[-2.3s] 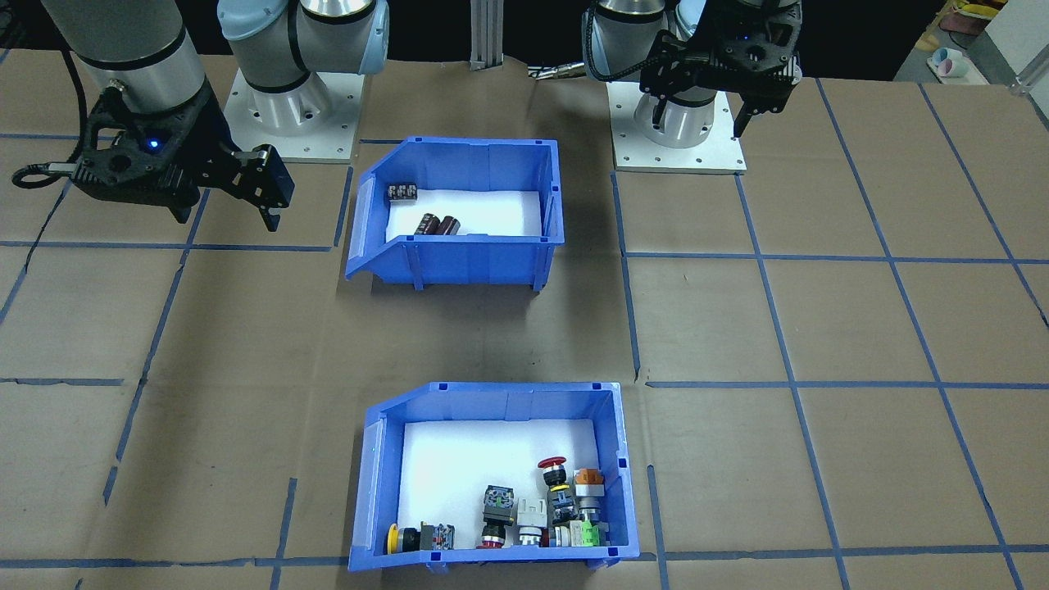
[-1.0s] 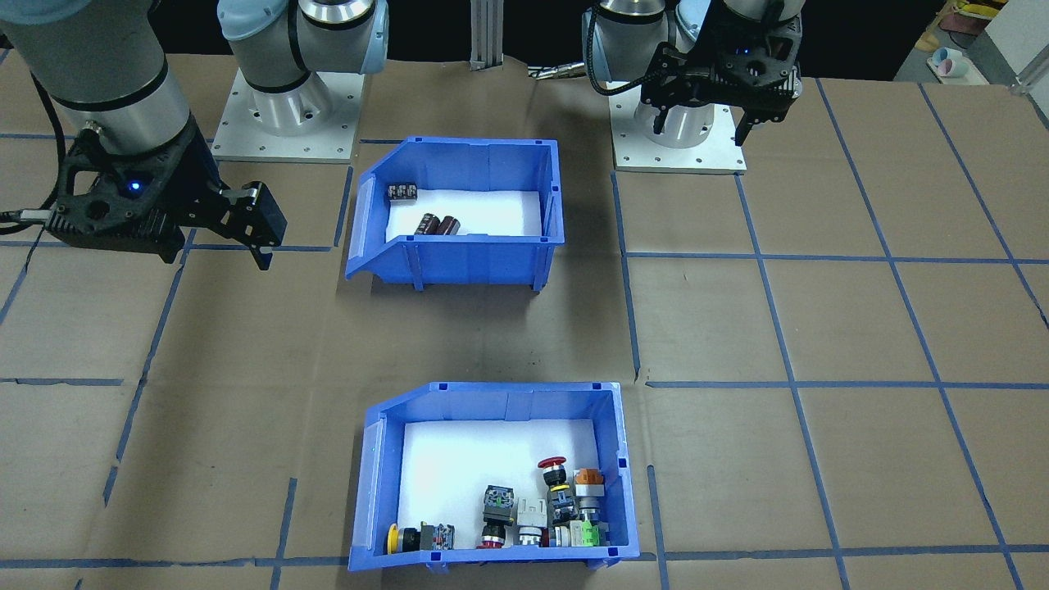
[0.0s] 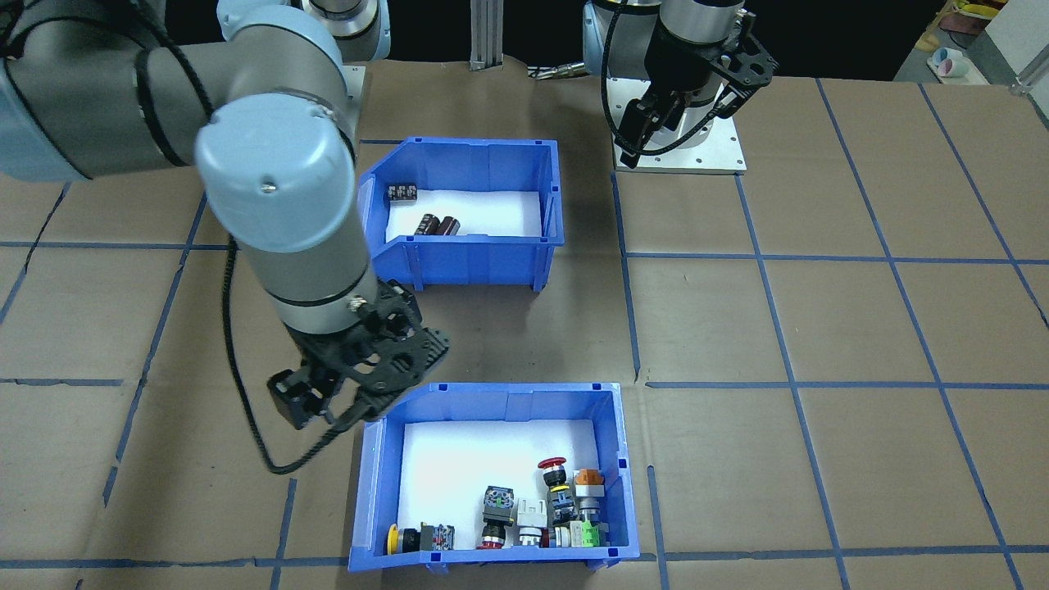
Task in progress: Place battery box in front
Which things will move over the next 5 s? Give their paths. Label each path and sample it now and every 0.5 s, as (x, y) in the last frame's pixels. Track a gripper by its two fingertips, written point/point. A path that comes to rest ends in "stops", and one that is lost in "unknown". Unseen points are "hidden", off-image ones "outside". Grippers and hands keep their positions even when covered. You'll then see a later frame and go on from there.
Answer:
blue bin with black batteries: (459, 215) (459, 215) (459, 215) (459, 215) (459, 215) (463, 216) (475, 218) (500, 244) (541, 300) (534, 370) (483, 452)
blue bin with colored push buttons: (495, 475) (495, 475) (495, 475) (495, 475) (495, 475) (481, 470) (439, 455) (357, 432) (222, 400) (158, 360) (159, 311)
left gripper: (300, 426)/(375, 420) (410, 422)/(453, 412) (520, 419)/(531, 405) (535, 422)/(539, 409) (528, 426)/(530, 415) (509, 422)/(510, 412) (468, 401)/(469, 391) (375, 374)/(377, 364) (214, 339)/(218, 331) (140, 297)/(145, 288) (148, 246)/(153, 238)
right gripper: (628, 166)/(697, 138) (587, 147)/(631, 123) (545, 128)/(566, 108) (520, 138)/(531, 122) (498, 155)/(503, 143) (486, 166)/(488, 158) (494, 168)/(496, 160) (513, 192)/(515, 183) (549, 245)/(551, 237) (544, 311)/(547, 302) (502, 390)/(505, 380)

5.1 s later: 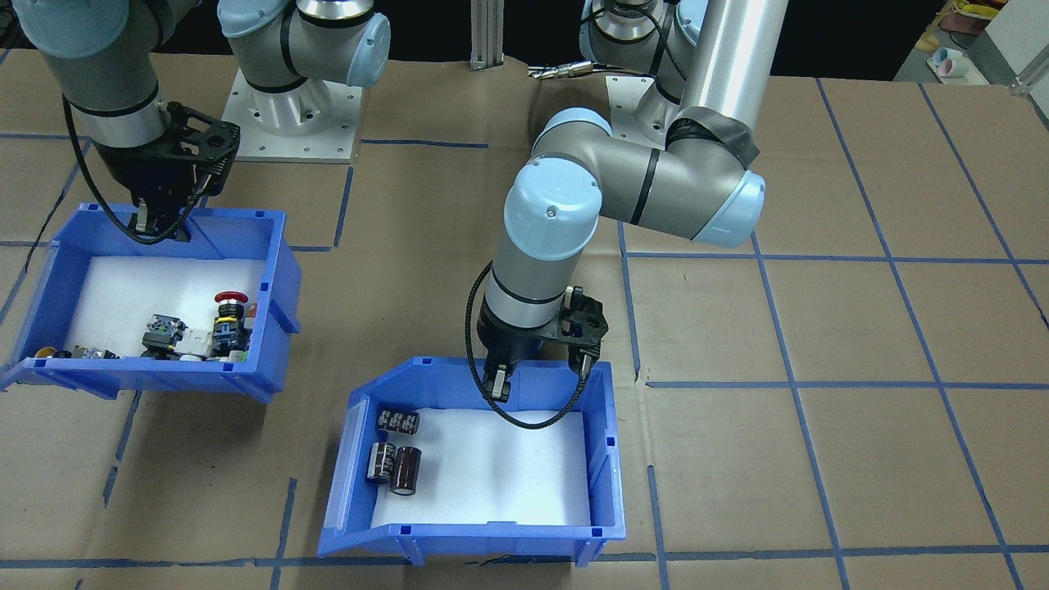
blue bin with black batteries: (477, 462) (473, 468) (468, 473) stops
blue bin with colored push buttons: (159, 305) (163, 300) (168, 296) (172, 292) (246, 276) (320, 260) (384, 249) (419, 254) (433, 256) stops
left gripper: (149, 239)/(154, 231) (154, 236)/(159, 228) (159, 233)/(164, 225) (164, 229)/(169, 221) (246, 217)/(250, 209) (329, 204)/(332, 196) (400, 197)/(402, 189) (435, 206)/(437, 198) (429, 211)/(439, 194) (397, 213)/(419, 181) (334, 222)/(377, 197)
right gripper: (497, 400)/(500, 390) (492, 405)/(497, 394) (488, 411)/(493, 399) (484, 416)/(490, 403) (537, 321)/(576, 313) (591, 225)/(664, 221) (634, 155)/(731, 156) (644, 166)/(736, 171) (643, 169)/(732, 176) (635, 166)/(722, 174) (633, 164)/(720, 172)

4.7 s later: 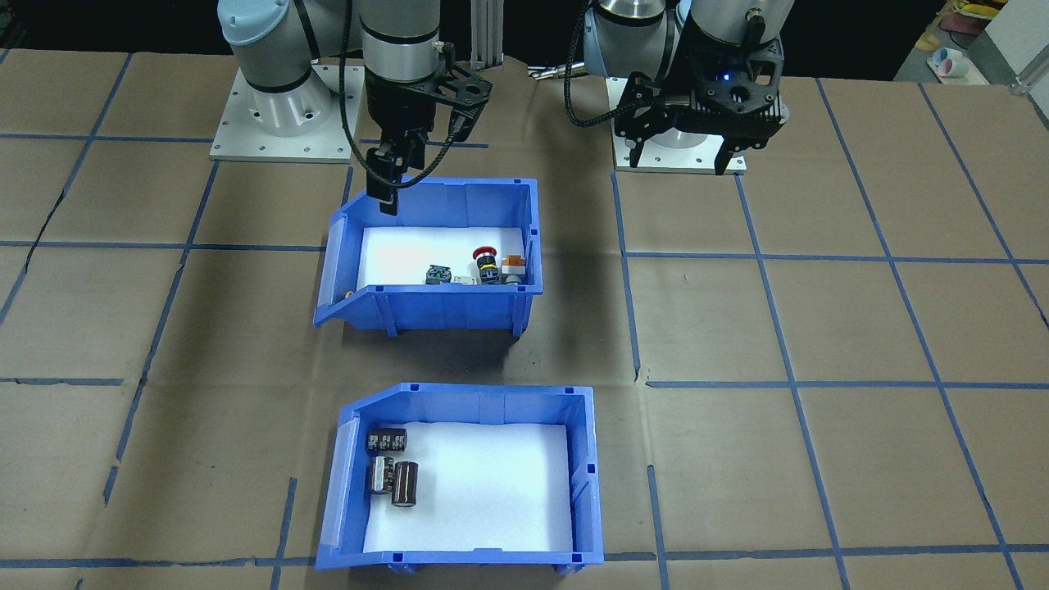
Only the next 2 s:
left gripper: (387, 213)/(413, 177) (310, 226)/(362, 206) (234, 239)/(310, 234) (180, 248)/(274, 255) (189, 244)/(282, 252)

